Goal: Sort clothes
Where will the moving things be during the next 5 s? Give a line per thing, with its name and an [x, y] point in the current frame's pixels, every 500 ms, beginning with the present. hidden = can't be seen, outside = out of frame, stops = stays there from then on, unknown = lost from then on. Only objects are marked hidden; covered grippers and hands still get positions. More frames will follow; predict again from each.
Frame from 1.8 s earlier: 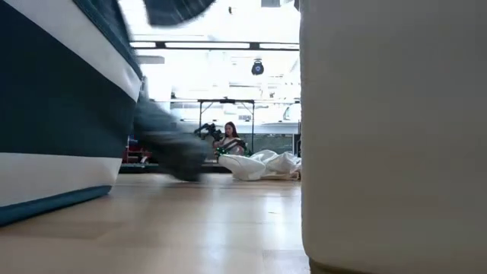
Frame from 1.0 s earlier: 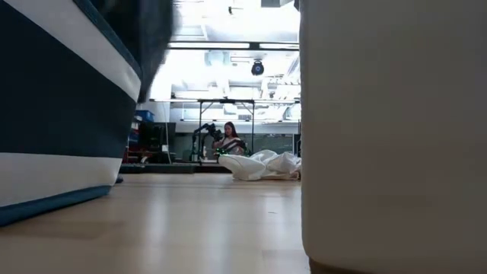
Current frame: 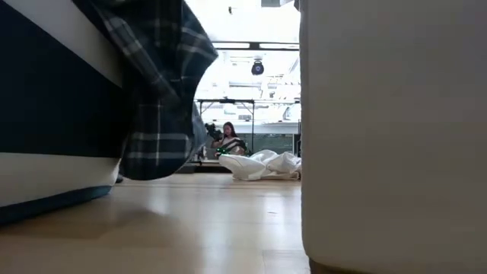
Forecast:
navy and white striped basket: [58, 113] [58, 113] [66, 117] [80, 124] [113, 130] [126, 132] stops
dark plaid garment: [158, 85] [166, 76] [183, 74] [207, 78] [247, 95] [260, 103] stops

